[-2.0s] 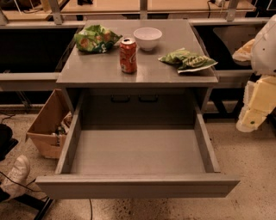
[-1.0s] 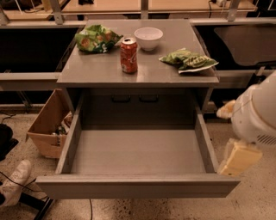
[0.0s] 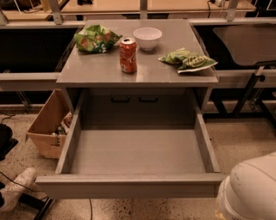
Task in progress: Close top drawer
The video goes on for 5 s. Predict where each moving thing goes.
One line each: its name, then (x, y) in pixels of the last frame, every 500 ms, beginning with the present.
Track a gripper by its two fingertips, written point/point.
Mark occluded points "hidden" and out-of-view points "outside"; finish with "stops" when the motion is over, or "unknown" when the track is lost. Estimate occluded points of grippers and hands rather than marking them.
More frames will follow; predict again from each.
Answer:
grey top drawer: (138, 144) (138, 144) (138, 144) (138, 140) (138, 136) (139, 128) (138, 122) (139, 117) (139, 112) (139, 109) (139, 105)
white and yellow robot gripper: (217, 206)/(218, 217) (214, 206)/(215, 213) (197, 201)/(197, 205) (193, 194)/(193, 199) (190, 188)/(190, 192) (186, 174)/(186, 179) (184, 170)/(183, 174) (183, 155)/(182, 159) (183, 146)/(182, 150) (183, 139)/(182, 144) (182, 133)/(181, 137)

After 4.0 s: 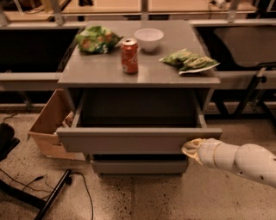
grey top drawer: (139, 112) (139, 109) (139, 105) (138, 102) (137, 100) (137, 99) (137, 99) (137, 95) stops
white and yellow robot gripper: (183, 146)/(182, 150) (183, 139)/(182, 144) (182, 133)/(181, 137) (182, 128)/(181, 133) (180, 123)/(179, 127) (182, 123)/(181, 128) (181, 123)/(181, 128) (190, 110)/(179, 143) (192, 106)/(178, 146) (190, 112)/(180, 140) (196, 128)/(194, 133)

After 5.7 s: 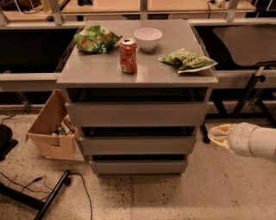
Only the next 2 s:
white and yellow robot gripper: (209, 131)/(208, 136) (209, 131)/(208, 136) (211, 127)/(207, 141) (215, 120)/(206, 149) (218, 113)/(205, 157)

